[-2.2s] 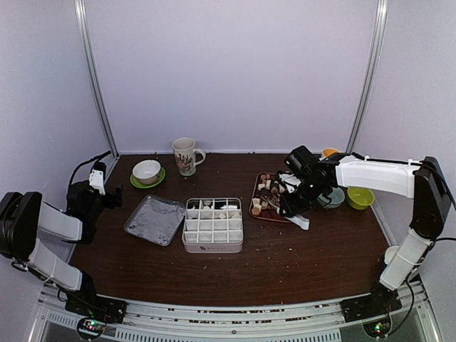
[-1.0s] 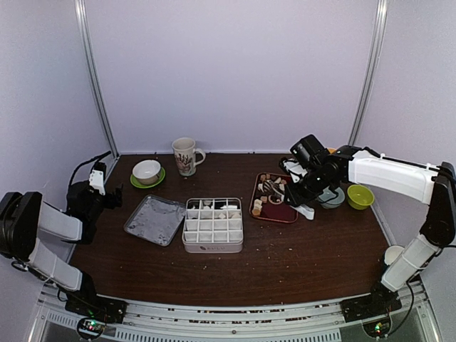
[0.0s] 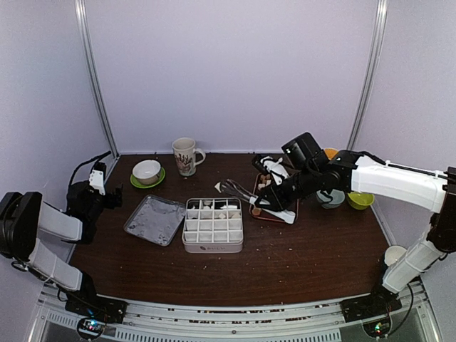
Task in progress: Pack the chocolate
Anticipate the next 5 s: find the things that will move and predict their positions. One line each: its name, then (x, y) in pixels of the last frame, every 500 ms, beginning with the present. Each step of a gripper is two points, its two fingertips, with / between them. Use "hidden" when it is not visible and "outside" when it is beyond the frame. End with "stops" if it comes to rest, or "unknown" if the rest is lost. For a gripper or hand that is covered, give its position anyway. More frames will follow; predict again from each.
metal tongs with white handle: (256, 202) (244, 216) (237, 223) (232, 226) (230, 226) (230, 225) (230, 223) (231, 220) (230, 218) (233, 216) (248, 206)
small white chocolate: (218, 187) (205, 206) (197, 218) (194, 223) (192, 227) stops
robot's right gripper: (256, 205)/(261, 201) (243, 222)/(248, 217) (231, 231)/(236, 226) (229, 233)/(235, 227) (228, 232)/(234, 225) (228, 230)/(234, 223) (228, 229)/(234, 222) (228, 224)/(234, 217) (227, 223)/(234, 217) (229, 224)/(235, 218) (246, 210)/(252, 203)

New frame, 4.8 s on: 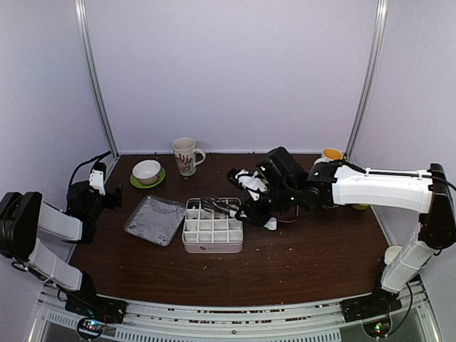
metal tongs with white handle: (239, 213) (257, 208) (270, 210) (283, 213) (281, 210) (281, 201) (283, 197) (282, 196) (283, 195) (280, 194) (272, 199)
square white chocolate: hidden hidden hidden (256, 203) (255, 201) (254, 194) (253, 188) (252, 187) (251, 186) (247, 185) (234, 191)
robot's right gripper: (236, 217)/(242, 211) (273, 206)/(280, 201) (283, 216)/(291, 211) (280, 215)/(287, 211) (277, 213)/(283, 209) (279, 200)/(285, 198) (280, 197)/(285, 194) (280, 198)/(286, 195) (280, 197)/(286, 194) (279, 195)/(284, 192) (270, 201)/(275, 197)

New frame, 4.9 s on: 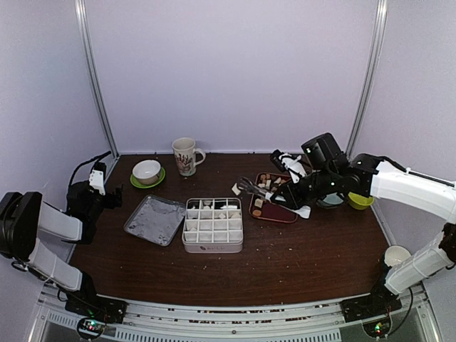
metal tongs with white handle: (274, 197) (261, 210) (252, 219) (247, 223) (244, 224) (244, 223) (245, 220) (253, 211) (269, 209) (281, 210) (288, 212)
square white chocolate: (237, 189) (220, 205) (212, 217) (209, 221) (208, 223) (208, 224) (207, 229) stops
robot's right gripper: (271, 200)/(276, 196) (258, 213)/(262, 209) (249, 229)/(253, 224) (243, 228)/(247, 223) (243, 228)/(247, 223) (242, 227)/(247, 222) (242, 227)/(247, 221) (250, 214)/(255, 209) (268, 212)/(274, 207) (279, 212)/(286, 208) (286, 213)/(294, 209)

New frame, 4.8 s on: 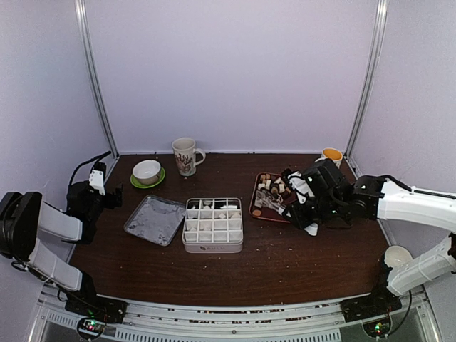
metal tongs with white handle: (286, 212) (291, 212) (288, 214) (283, 211) (277, 210) (275, 208) (273, 207) (272, 205) (267, 219) (260, 226) (258, 229)
cream-coloured chocolate: (259, 203) (259, 203) (259, 203) (259, 203) (257, 202) (250, 200) (242, 199) (234, 197) (227, 212) (220, 220) (221, 224)
robot's right gripper: (284, 214)/(291, 210) (289, 213)/(296, 209) (287, 217)/(294, 214) (279, 211)/(288, 207) (273, 211)/(281, 208) (273, 210)/(280, 206) (277, 205)/(282, 202) (271, 207)/(276, 203) (266, 223)/(270, 218) (259, 230)/(263, 225) (257, 233)/(261, 228)

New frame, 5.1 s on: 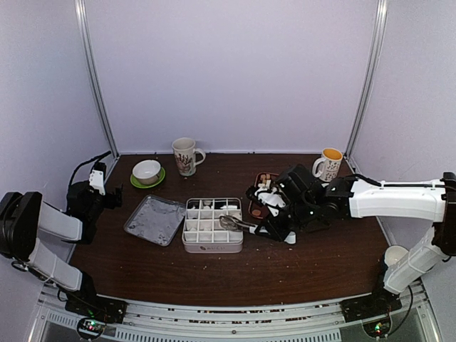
metal tongs with white handle: (257, 229) (256, 226) (262, 219) (278, 214) (293, 208) (305, 208) (300, 211) (292, 210) (288, 207) (287, 203) (288, 203)
robot's left gripper: (98, 179)/(121, 183) (98, 179)/(121, 183) (98, 179)/(121, 183) (99, 179)/(122, 184) (105, 182)/(128, 190) stops
robot's right gripper: (256, 233)/(260, 228) (254, 232)/(260, 225) (260, 217)/(267, 210) (283, 211)/(290, 206) (290, 209)/(298, 205) (302, 208)/(310, 205) (296, 212)/(304, 208) (288, 212)/(297, 208) (286, 210)/(295, 207) (285, 206)/(293, 203) (286, 204)/(294, 201)

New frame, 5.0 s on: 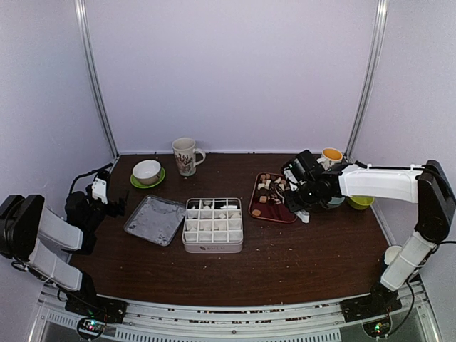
metal tongs with white handle: (289, 203) (288, 205) (279, 211) (271, 220) (270, 226) (271, 226) (270, 225) (275, 216) (285, 208) (293, 211) (293, 217)
dark chocolate: (271, 186) (266, 189) (249, 199) (235, 211) (234, 219) (235, 220) (236, 226) stops
robot's left gripper: (105, 182)/(128, 191) (105, 182)/(128, 191) (105, 182)/(128, 191) (105, 182)/(128, 191) (105, 182)/(128, 191) (105, 182)/(128, 191) (105, 182)/(128, 191) (104, 180)/(127, 188) (96, 179)/(120, 182) stops
robot's right gripper: (287, 203)/(294, 201) (289, 203)/(296, 201) (279, 214)/(284, 211) (269, 224)/(274, 221) (270, 230)/(275, 226) (270, 230)/(275, 225) (269, 230)/(275, 224) (271, 222)/(277, 217) (284, 209)/(291, 204) (292, 211)/(300, 207) (289, 223)/(298, 218)

